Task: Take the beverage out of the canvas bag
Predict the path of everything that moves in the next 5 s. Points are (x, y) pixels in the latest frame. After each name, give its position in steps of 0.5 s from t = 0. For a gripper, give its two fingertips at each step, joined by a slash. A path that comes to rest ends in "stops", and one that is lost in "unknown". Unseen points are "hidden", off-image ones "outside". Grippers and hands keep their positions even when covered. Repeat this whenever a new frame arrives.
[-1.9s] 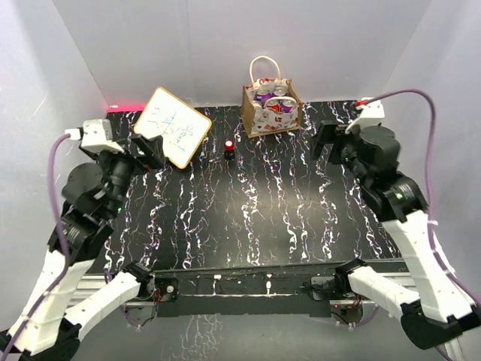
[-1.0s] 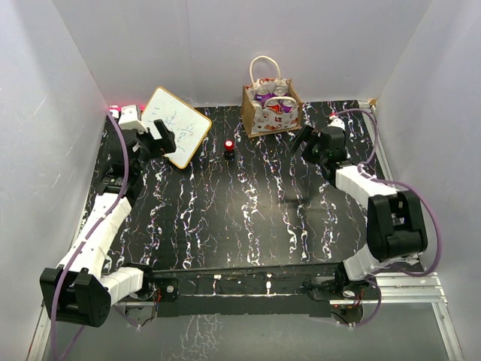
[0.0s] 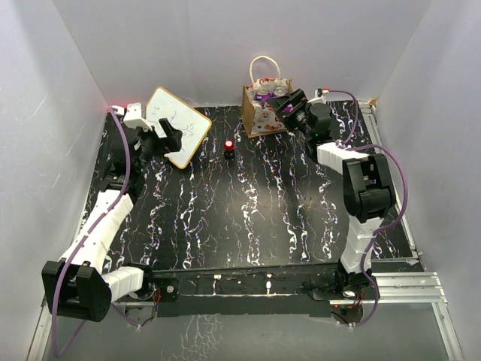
canvas bag: (271, 108) (271, 108) (271, 108) (272, 111) (276, 130) (274, 150) (258, 179) (243, 196) stops
purple soda can: (263, 98) (263, 98) (263, 98) (264, 101) (267, 121) (268, 140) (254, 167) (237, 187) stops
purple soda can: (280, 96) (280, 96) (280, 96) (280, 99) (283, 117) hidden hidden hidden (256, 190) (256, 190) hidden
red soda can: (273, 109) (273, 109) (273, 109) (273, 113) (278, 132) (275, 154) hidden (242, 206) stops
red soda can: (256, 111) (256, 111) (256, 111) (258, 116) (264, 136) (260, 155) (239, 184) (222, 205) stops
purple soda can: (287, 108) hidden hidden (290, 111) (295, 128) hidden hidden hidden (263, 206) stops
robot's left gripper: (154, 134)/(180, 131) (156, 135)/(182, 132) (160, 136)/(185, 133) (163, 136)/(188, 134) (165, 136)/(189, 134) (167, 137)/(191, 135) (169, 140)/(193, 138) (180, 144)/(204, 145) (197, 148)/(221, 154) (198, 127)/(223, 132) (177, 129)/(205, 131)
robot's right gripper: (269, 99)/(278, 112) (268, 94)/(274, 105) (269, 104)/(270, 105) (277, 124)/(278, 125) (285, 142)/(286, 143) (270, 167)/(272, 168) (233, 208)/(235, 207) (223, 225)/(226, 223) (249, 195)/(273, 185) (238, 187)/(265, 177) (225, 187)/(245, 177)

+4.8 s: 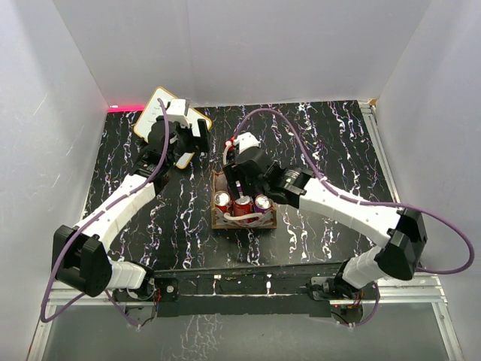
robot's left gripper: (183, 130)/(210, 133) (174, 129)/(203, 130) (165, 128)/(193, 127) (161, 128)/(189, 126) stops
robot's right gripper: (231, 188)/(252, 178) (221, 187)/(240, 178) (228, 182)/(247, 174) (227, 186)/(246, 177) (226, 188)/(246, 178) (227, 189)/(243, 180) (226, 186)/(242, 177) (226, 185)/(242, 176) (226, 189)/(243, 179) (227, 191)/(247, 178) (229, 197)/(246, 182)

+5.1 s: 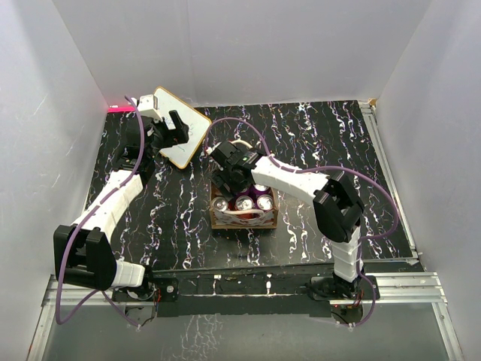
purple soda can: (239, 190) (239, 190) (239, 189) (238, 188) (238, 187) (238, 183) (250, 170) (273, 157) (306, 155) (299, 162) (293, 167)
robot's right gripper: (229, 197)/(246, 182) (230, 196)/(245, 183) (230, 194)/(246, 182) (229, 188)/(246, 177) (233, 184)/(251, 174) (234, 178)/(253, 172) (249, 160)/(265, 162) (277, 142)/(288, 149) (307, 151)/(321, 159) (305, 165)/(321, 171) (287, 158)/(305, 157)

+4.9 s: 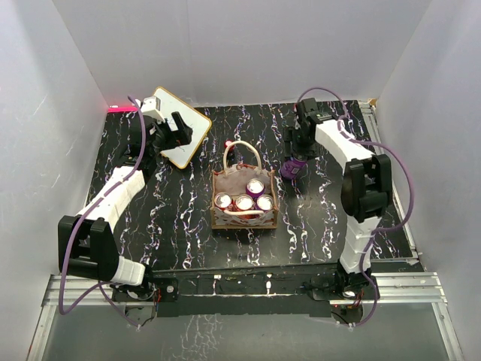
robot's right gripper: (288, 159)/(306, 159) (284, 162)/(302, 158) (281, 161)/(304, 156) (290, 154)/(317, 151) (269, 154)/(294, 152) (225, 182)/(249, 173) (240, 184)/(268, 182) (239, 185)/(267, 186) (241, 186)/(268, 187) (242, 192)/(266, 192) (246, 192)/(265, 192)

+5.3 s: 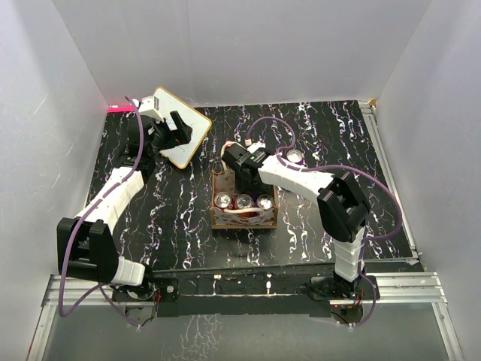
purple soda can: (254, 192) (253, 188) (251, 181) (259, 167) (285, 150) hidden (299, 191) (299, 190) stops
robot's right gripper: (247, 191)/(265, 192) (245, 181)/(264, 183) (247, 175)/(265, 178) (250, 163)/(267, 163) (304, 149)/(324, 156) (298, 182)/(318, 186) (294, 184)/(313, 186) (293, 180)/(311, 182) (294, 180)/(313, 182) (289, 176)/(313, 178) (290, 164)/(318, 164)

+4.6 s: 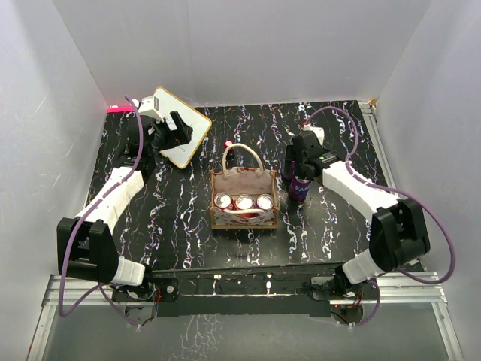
red soda can: (243, 207) (243, 207) (243, 207) (243, 207) (243, 207) (243, 208) (243, 208) (243, 202) (262, 173) (301, 152) (318, 164)
robot's right gripper: (291, 171)/(316, 174) (278, 168)/(304, 162) (246, 197)/(262, 177) (242, 203)/(259, 181) (239, 211)/(253, 188) (236, 219)/(249, 196) (239, 217)/(249, 200) (238, 209)/(248, 191) (247, 176)/(264, 160) (307, 152)/(333, 150) (307, 167)/(332, 165)

